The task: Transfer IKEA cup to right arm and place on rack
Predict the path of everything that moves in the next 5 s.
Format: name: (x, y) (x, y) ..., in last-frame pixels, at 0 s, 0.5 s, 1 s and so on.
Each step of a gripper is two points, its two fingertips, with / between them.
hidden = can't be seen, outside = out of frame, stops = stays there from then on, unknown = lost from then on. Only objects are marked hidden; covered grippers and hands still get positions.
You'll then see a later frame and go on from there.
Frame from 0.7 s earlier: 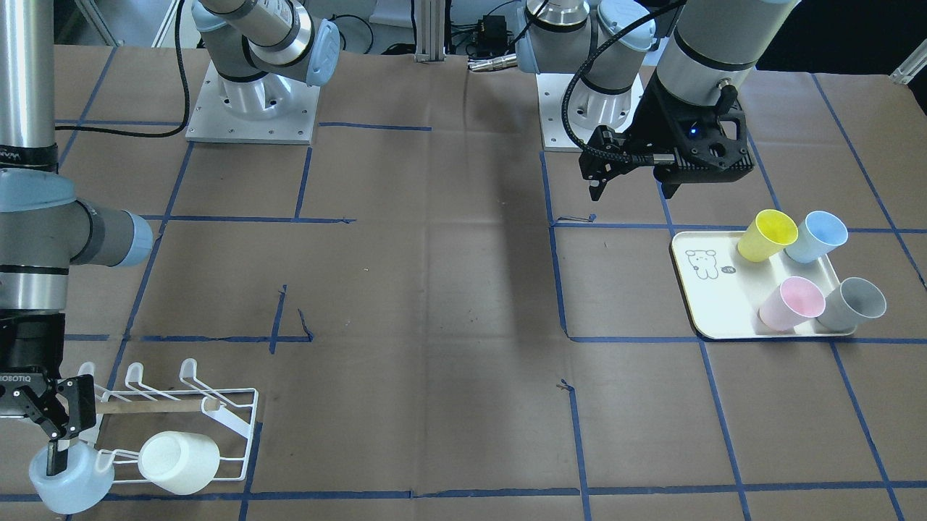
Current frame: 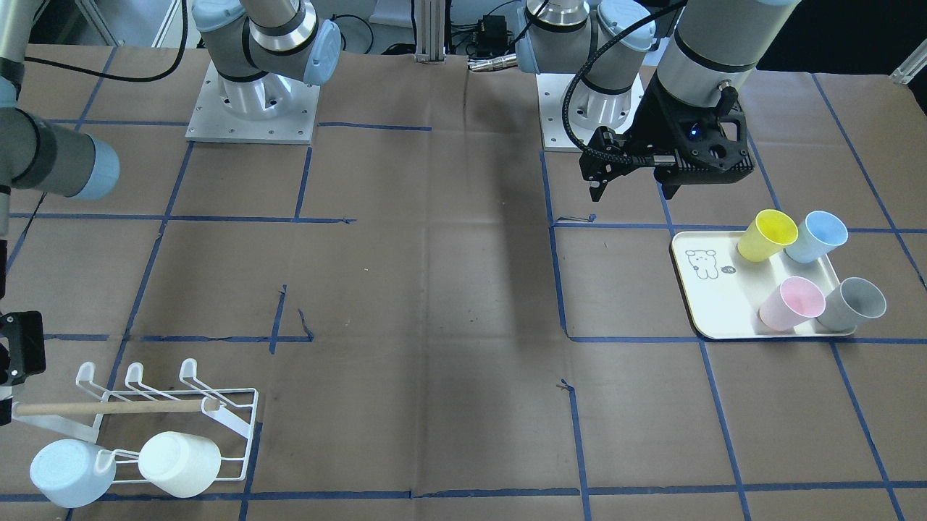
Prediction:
robot's right gripper: outside (69, 371)/outside (141, 304)/(64, 305) (218, 232)/(148, 228) (241, 190)/(171, 185) (258, 177)/(186, 174) (266, 175)/(194, 173) stops

